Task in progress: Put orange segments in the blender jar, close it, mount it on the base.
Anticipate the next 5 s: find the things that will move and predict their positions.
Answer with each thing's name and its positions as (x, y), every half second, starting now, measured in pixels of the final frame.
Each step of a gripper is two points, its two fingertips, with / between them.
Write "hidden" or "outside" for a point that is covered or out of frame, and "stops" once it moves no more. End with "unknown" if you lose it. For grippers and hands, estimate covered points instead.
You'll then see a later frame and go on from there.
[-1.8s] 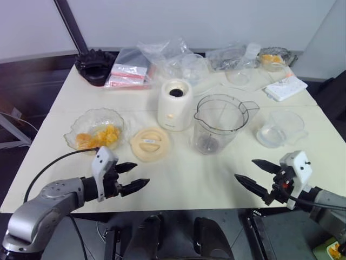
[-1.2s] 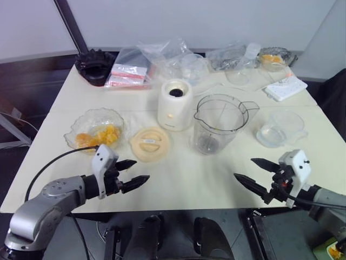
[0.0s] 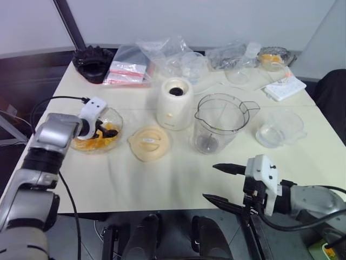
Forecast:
peeled orange segment: (102, 138) (102, 137) (103, 136) (95, 121) (88, 105) (110, 86) (170, 67) (218, 84) (228, 98) (227, 113) (223, 130)
left gripper: (107, 126)/(118, 132) (109, 127)/(119, 133) (111, 131)/(119, 137) (102, 121)/(105, 126) (96, 108)/(99, 111) (120, 91)/(123, 93) (178, 76)/(182, 79) (222, 94)/(225, 99) (230, 101)/(236, 121) (230, 103)/(229, 123) (236, 72)/(240, 96)
right gripper: (202, 194)/(212, 166) (200, 188)/(211, 161) (198, 182)/(211, 156) (199, 179)/(211, 154) (206, 170)/(219, 147) (223, 156)/(239, 136) (241, 148)/(262, 128) (250, 145)/(274, 125) (248, 147)/(273, 128) (250, 146)/(275, 128) (254, 145)/(281, 129)

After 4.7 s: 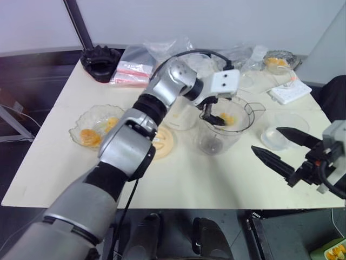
peeled orange segment: (227, 119) (220, 138) (218, 137) (216, 136) (216, 136) (213, 136) (210, 135) (208, 135) (209, 135) (209, 134) (213, 135)
clear plastic measuring cup: (284, 131) (284, 131) (282, 129) (280, 128) (279, 128) (277, 127) (276, 126) (275, 125) (275, 101) (278, 78) (256, 66)
beige blender lid: (154, 142) (154, 142) (152, 143) (150, 144) (150, 144) (148, 145) (146, 145) (143, 146) (144, 146) stops
clear blender jar: (224, 125) (224, 125) (221, 124) (219, 123) (218, 123) (215, 123) (213, 123) (210, 122) (211, 122) (211, 122) (215, 122)
left gripper: (230, 104)/(225, 123) (240, 51)/(250, 77) (182, 76)/(192, 96) (175, 109)/(183, 131) (176, 110)/(185, 133) (173, 113)/(183, 134) (170, 115)/(181, 137) (168, 118)/(178, 140) (170, 118)/(180, 141) (171, 119)/(180, 142) (173, 118)/(180, 140)
right gripper: (251, 146)/(276, 128) (257, 144)/(284, 130) (281, 152)/(312, 150) (294, 145)/(319, 144) (289, 138)/(312, 136) (289, 135)/(306, 133) (290, 132)/(301, 130) (290, 128)/(296, 127) (290, 108)/(296, 105) (296, 81)/(301, 78) (279, 61)/(284, 58)

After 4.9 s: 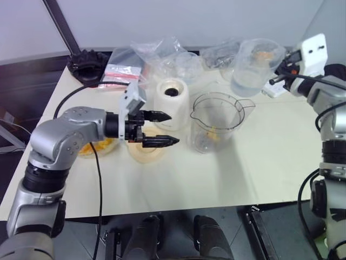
clear plastic measuring cup: (257, 66) (254, 65) (248, 70) (246, 74) (242, 79) (254, 69) (266, 59) (287, 71) (282, 107) (275, 126) (272, 128)
left gripper: (172, 118)/(180, 141) (173, 116)/(181, 139) (174, 118)/(181, 140) (175, 118)/(182, 141) (175, 118)/(182, 140) (175, 118)/(182, 140) (175, 118)/(183, 140) (174, 120)/(182, 143) (173, 125)/(181, 147) (173, 127)/(180, 149) (169, 127)/(177, 150)
right gripper: (280, 62)/(284, 58) (277, 60)/(281, 56) (271, 62)/(275, 57) (267, 61)/(270, 56) (259, 60)/(264, 55) (275, 60)/(280, 55) (291, 60)/(295, 55) (307, 80)/(312, 77) (298, 117)/(303, 114) (288, 134)/(293, 132) (279, 139)/(301, 138)

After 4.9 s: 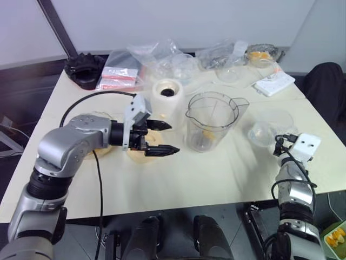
peeled orange segment: (209, 135) (211, 135) (216, 137) (219, 137) (220, 137) (220, 137) (220, 137) (220, 137) (218, 137) (217, 137) (215, 137)
clear plastic measuring cup: (272, 128) (274, 129) (281, 132) (284, 134) (284, 135) (284, 135) (284, 135) (284, 134) (282, 134) (280, 134) (279, 133)
beige blender lid: (145, 146) (146, 145) (150, 144) (153, 144) (154, 143) (174, 132) (208, 114) (242, 95) (233, 107) (228, 111) (224, 115)
clear blender jar: (211, 122) (212, 122) (219, 124) (223, 124) (223, 124) (224, 124) (223, 124) (223, 124) (221, 124) (219, 124) (217, 125)
left gripper: (172, 127)/(180, 150) (155, 127)/(163, 148) (151, 130)/(153, 149) (154, 135)/(153, 150) (155, 137)/(155, 146) (175, 126)/(175, 134) (208, 108)/(208, 116) (240, 89)/(240, 99) (233, 100)/(232, 108) (229, 104)/(228, 112) (225, 107)/(224, 115)
right gripper: (278, 138)/(299, 135) (284, 145)/(311, 147) (269, 158)/(293, 157) (251, 157)/(272, 148) (245, 150)/(266, 141) (245, 147)/(266, 140) (246, 144)/(267, 137) (247, 141)/(268, 135) (244, 136)/(264, 129) (241, 130)/(260, 121) (242, 122)/(256, 112)

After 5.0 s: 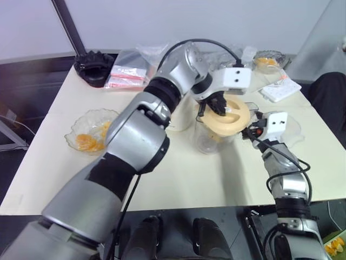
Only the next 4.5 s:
peeled orange segment: (215, 137) (217, 138) (219, 140) (220, 142) (217, 140) (230, 127) (208, 70) (177, 74) (180, 81) (178, 82)
beige blender lid: (224, 115) (225, 114) (225, 115) (225, 117) (221, 114) (233, 95) (214, 18) (173, 21) (172, 34) (170, 35)
clear blender jar: (217, 125) (219, 125) (220, 127) (220, 129) (217, 127) (230, 113) (207, 51) (172, 56) (173, 63) (171, 64)
left gripper: (225, 107)/(224, 115) (226, 107)/(226, 115) (228, 108)/(229, 116) (230, 110)/(233, 117) (235, 47)/(249, 68) (170, 71)/(185, 87) (141, 99)/(159, 111) (131, 100)/(149, 111) stops
right gripper: (242, 122)/(256, 112) (245, 120)/(253, 114) (246, 120)/(252, 116) (247, 122)/(252, 118) (244, 117)/(250, 113) (256, 106)/(261, 101) (237, 34)/(242, 29) (201, 35)/(205, 31) (200, 44)/(204, 40) (194, 51)/(209, 38)

